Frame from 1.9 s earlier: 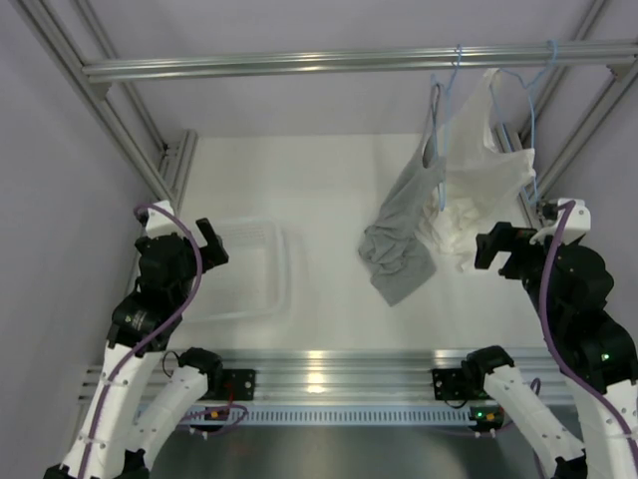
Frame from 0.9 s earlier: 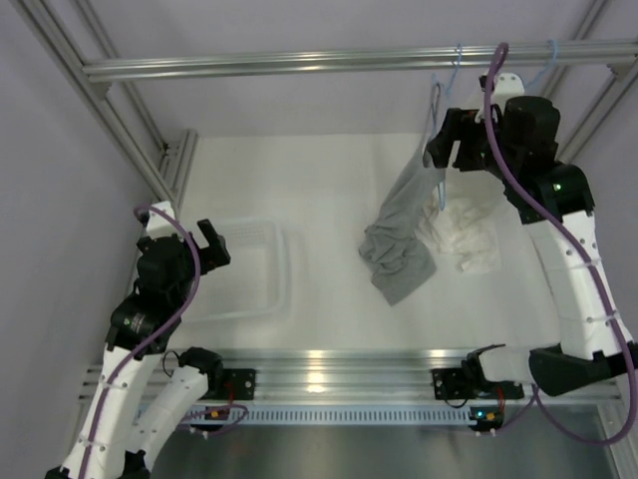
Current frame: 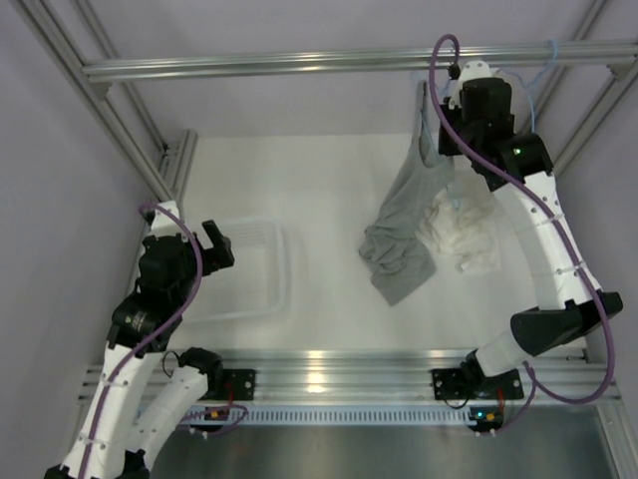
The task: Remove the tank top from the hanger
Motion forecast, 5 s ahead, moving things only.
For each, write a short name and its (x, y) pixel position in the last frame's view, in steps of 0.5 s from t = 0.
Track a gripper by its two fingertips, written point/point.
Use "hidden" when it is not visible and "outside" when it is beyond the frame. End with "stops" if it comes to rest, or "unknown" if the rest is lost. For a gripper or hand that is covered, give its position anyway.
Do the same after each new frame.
grey tank top: (407, 216) (412, 220) (417, 204) (416, 223) (416, 244) (417, 251) (418, 251) (410, 244) (394, 222) (382, 231) (394, 256)
light blue wire hanger: (441, 128) (449, 128) (461, 125) (452, 161) (443, 197) (440, 211) (440, 214) (438, 218) (435, 211) (436, 210) (466, 178)
robot's left gripper: (191, 248)/(228, 239) (194, 248)/(231, 240) (197, 248)/(234, 241) (230, 240)/(263, 236) (358, 196)/(386, 208) (368, 171)/(394, 186) (380, 172)/(398, 184) (378, 164)/(378, 164) (348, 112)/(348, 112) (366, 114)/(366, 114) (394, 176)/(394, 176)
robot's right gripper: (442, 135)/(442, 135) (453, 125)/(453, 125) (463, 118)/(463, 118) (466, 167)/(466, 167) (453, 215)/(453, 215) (449, 225)/(449, 225) (445, 229)/(445, 229) (440, 232)/(440, 232) (447, 250)/(447, 250) (448, 258)/(448, 258) (468, 219)/(468, 219)

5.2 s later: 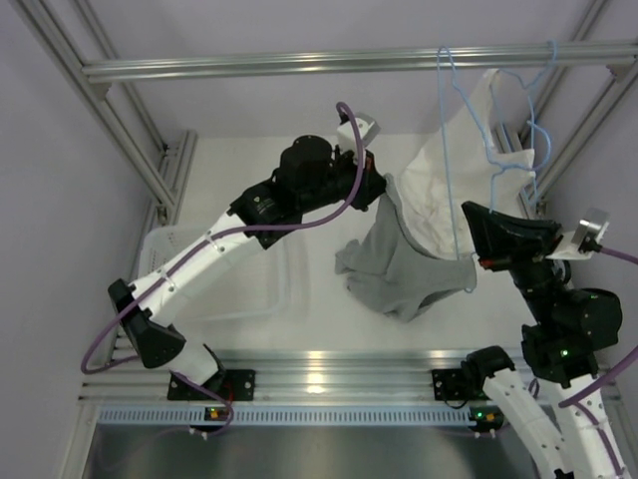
grey tank top: (398, 264) (398, 269) (398, 268) (392, 271) (384, 280) (383, 282) (383, 282) (383, 282) (383, 282) (385, 282) (385, 275)
light blue wire hanger: (477, 167) (464, 147) (450, 151) (433, 132) (429, 127) (459, 162) (454, 154) (445, 122) (444, 124) (438, 124) (438, 124)
robot's left gripper: (389, 182)/(389, 182) (397, 206)/(397, 206) (395, 203)/(395, 203) (403, 230)/(403, 230) (359, 223)/(388, 238) (297, 197)/(336, 204) (273, 194)/(313, 199) (267, 203)/(306, 213) (305, 221)/(340, 234) (364, 263)/(389, 287) (386, 278)/(387, 279)
robot's right gripper: (467, 201)/(467, 201) (451, 182)/(451, 182) (448, 173)/(448, 173) (436, 153)/(436, 153) (437, 135)/(437, 135) (473, 165)/(473, 165) (457, 158)/(457, 158) (443, 123)/(443, 123) (424, 150)/(463, 148) (525, 190)/(575, 191) (518, 217)/(569, 211)

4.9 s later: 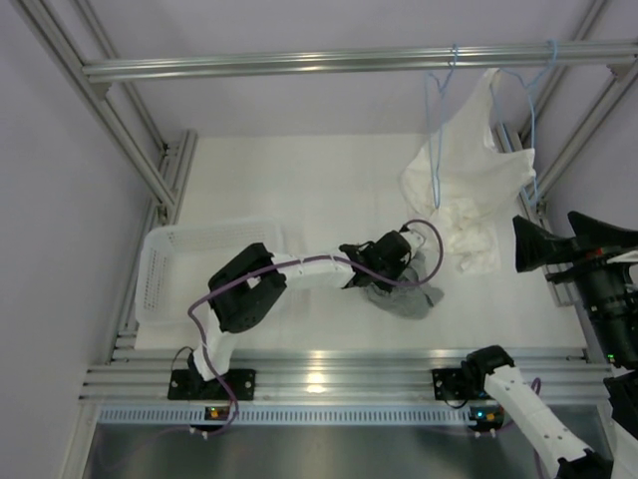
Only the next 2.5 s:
grey tank top: (401, 282) (285, 229) (201, 204) (208, 260) (212, 282) (212, 282)
robot's left gripper: (390, 279)/(392, 280) (319, 173)/(324, 174) (210, 201)/(216, 199) (178, 250)/(216, 235) (142, 240)/(185, 221) (117, 265)/(162, 247)
robot's right gripper: (519, 215)/(569, 210) (511, 223)/(560, 214) (504, 223)/(552, 212) (493, 222)/(539, 209) (497, 214)/(548, 213) (522, 247)/(576, 249)

